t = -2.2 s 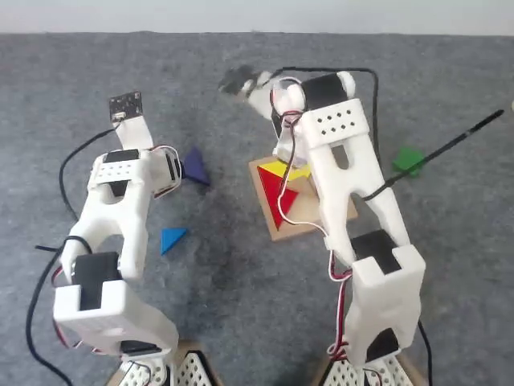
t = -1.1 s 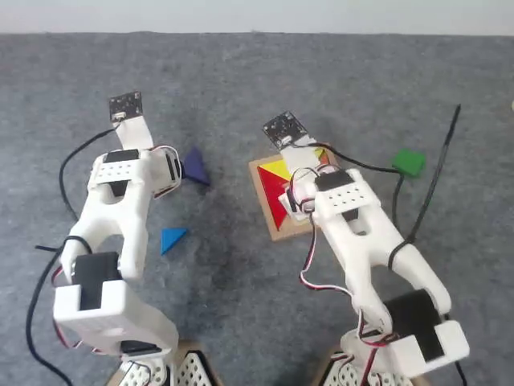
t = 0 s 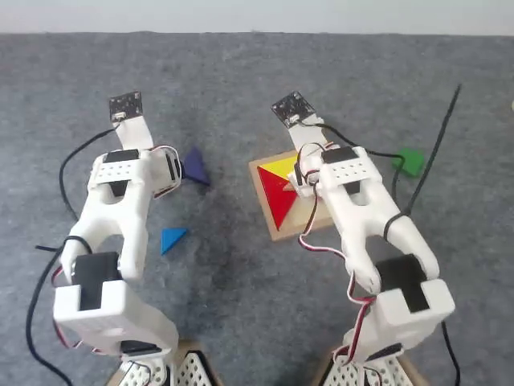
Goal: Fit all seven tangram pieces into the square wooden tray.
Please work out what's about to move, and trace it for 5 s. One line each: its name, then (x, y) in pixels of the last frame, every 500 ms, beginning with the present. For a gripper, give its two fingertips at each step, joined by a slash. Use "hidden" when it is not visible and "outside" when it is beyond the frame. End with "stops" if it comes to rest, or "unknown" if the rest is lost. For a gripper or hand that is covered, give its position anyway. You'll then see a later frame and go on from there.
square wooden tray: (301, 190) (301, 190) (302, 190) (310, 186) stops
large red triangle: (277, 195) (278, 196) (279, 196) (292, 196) stops
small tan triangle: (300, 186) (307, 186) (310, 186) hidden hidden (321, 179) (321, 179) (321, 179) hidden (321, 179) hidden
right gripper: (302, 183)/(310, 179) (309, 187)/(317, 183) (315, 194)/(323, 190) (324, 184)/(332, 180) (326, 179)/(334, 175) (326, 170)/(334, 166) (325, 163)/(333, 159) (323, 163)/(331, 159) (320, 170)/(328, 166) (323, 168)/(331, 164) (319, 172)/(327, 168)

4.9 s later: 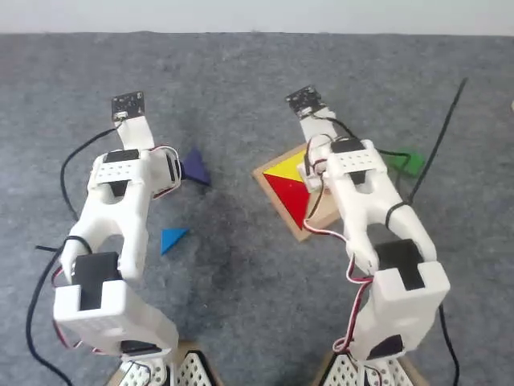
right gripper: (316, 174)/(324, 170) (328, 170)/(336, 166) (325, 173)/(334, 169) (327, 172)/(335, 168) (327, 173)/(335, 169) (327, 174)/(335, 170) (327, 173)/(335, 169) (324, 171)/(332, 167) (334, 177)/(343, 173) (363, 194)/(371, 192) (367, 197)/(375, 195)

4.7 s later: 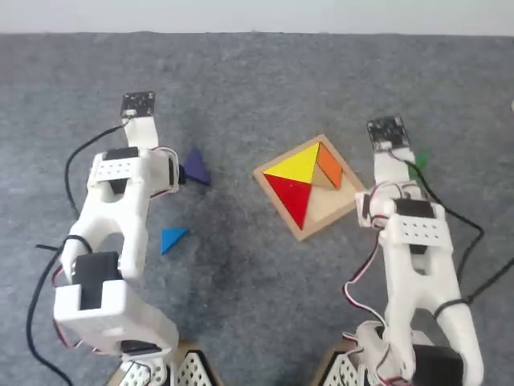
square wooden tray: (311, 185) (311, 185) (311, 185) (311, 185) (310, 186) (305, 189) (297, 192) stops
large red triangle: (292, 196) (292, 196) (292, 196) (292, 196) (291, 196) (283, 196) (273, 197) stops
large yellow triangle: (298, 166) (298, 166) (298, 166) (298, 166) (299, 166) (295, 168) (289, 170) stops
orange parallelogram: (329, 166) (329, 166) (329, 166) (329, 166) (330, 168) hidden hidden hidden (318, 179) stops
small tan triangle: (321, 179) (321, 179) (321, 179) (321, 179) (321, 180) (315, 184) (307, 188) stops
right gripper: (374, 201)/(383, 199) (362, 195)/(370, 193) (349, 189)/(357, 186) (338, 186)/(346, 182) (337, 193)/(345, 189) (329, 200)/(337, 197) (315, 203)/(323, 200) (348, 191)/(358, 189) (387, 168)/(402, 167) (391, 155)/(415, 157) (393, 156)/(419, 160)

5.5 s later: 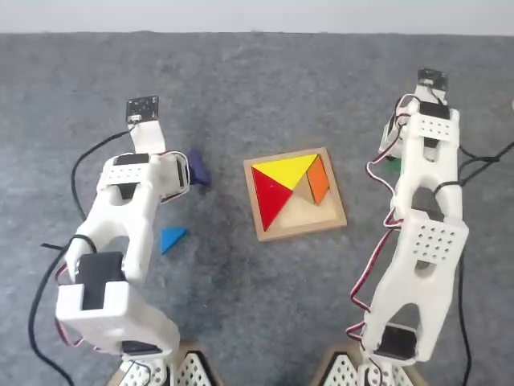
green square: (403, 159) (400, 159) (381, 143) (374, 142) (372, 145) hidden hidden hidden hidden hidden (366, 167)
right gripper: (392, 158)/(418, 163) (392, 160)/(416, 165) (391, 171)/(411, 172) (379, 164)/(401, 161) (365, 152)/(389, 145) (360, 148)/(384, 140) (361, 154)/(384, 146) (368, 155)/(388, 147) (359, 147)/(381, 143) (361, 146)/(385, 144) (356, 164)/(381, 157)

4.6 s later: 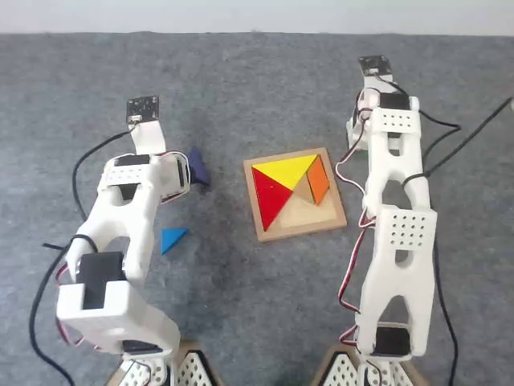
green square: hidden (366, 167) (375, 162) (324, 196) (313, 200) (302, 203) (298, 206) stops
right gripper: (362, 146)/(386, 144) (355, 169)/(379, 161) (365, 166)/(387, 157) (313, 202)/(334, 189) (303, 207)/(324, 193) (293, 211)/(313, 196) (289, 215)/(308, 198) (287, 218)/(306, 200) (286, 218)/(306, 198) (294, 204)/(314, 189) (332, 230)/(350, 218)

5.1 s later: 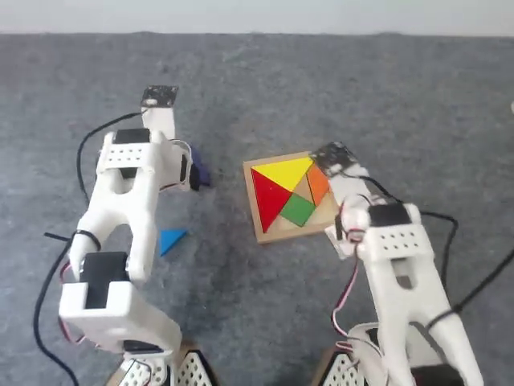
left gripper: (172, 187)/(197, 187) (150, 219)/(173, 228) (154, 234)/(175, 248) (164, 235)/(183, 250) (164, 235)/(183, 249) (164, 231)/(180, 244) (165, 234)/(182, 250) (164, 234)/(181, 250) (163, 231)/(176, 244) (171, 227)/(181, 238) (217, 221)/(222, 234)
right gripper: (341, 237)/(359, 226) (349, 240)/(368, 232) (352, 241)/(372, 234) (352, 241)/(372, 234) (352, 241)/(372, 234) (352, 241)/(372, 234) (352, 241)/(372, 234) (352, 241)/(372, 234) (352, 241)/(372, 234) (358, 242)/(379, 236) (392, 245)/(412, 244)

